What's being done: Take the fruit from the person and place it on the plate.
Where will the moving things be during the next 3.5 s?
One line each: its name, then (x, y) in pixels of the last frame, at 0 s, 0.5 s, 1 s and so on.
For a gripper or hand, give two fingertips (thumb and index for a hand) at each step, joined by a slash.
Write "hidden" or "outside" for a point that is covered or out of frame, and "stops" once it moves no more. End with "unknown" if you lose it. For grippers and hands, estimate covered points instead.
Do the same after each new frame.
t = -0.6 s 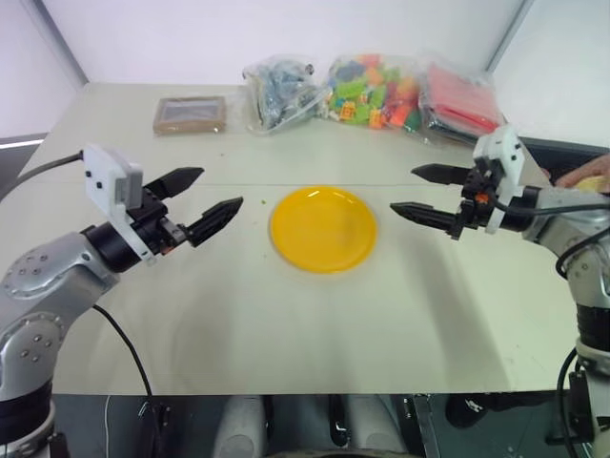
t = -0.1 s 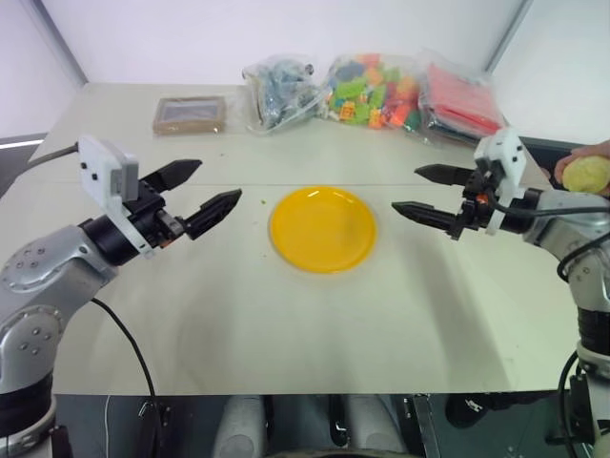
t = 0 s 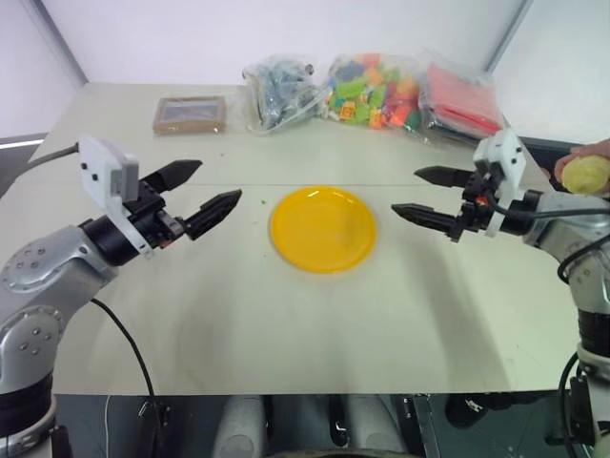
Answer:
yellow pear-like fruit: (586, 176) (580, 184) (533, 165) (364, 65) (365, 59) (365, 58) (362, 60) (349, 101)
left gripper: (201, 161)/(241, 192) (202, 165)/(241, 195) (204, 167)/(242, 197) (211, 163)/(249, 193) (227, 160)/(264, 191) stops
right gripper: (415, 173)/(392, 206) (415, 177)/(392, 210) (415, 179)/(393, 211) (411, 156)/(390, 181) (381, 94)/(369, 90) (370, 87)/(360, 74) (359, 85)/(348, 73) (349, 127)/(340, 120)
human hand: (573, 152)/(559, 179) (569, 165)/(551, 185) (523, 150)/(502, 165) (351, 45)/(335, 69) (349, 42)/(335, 65) (349, 42)/(334, 63) (366, 48)/(352, 66) (454, 114)/(444, 103)

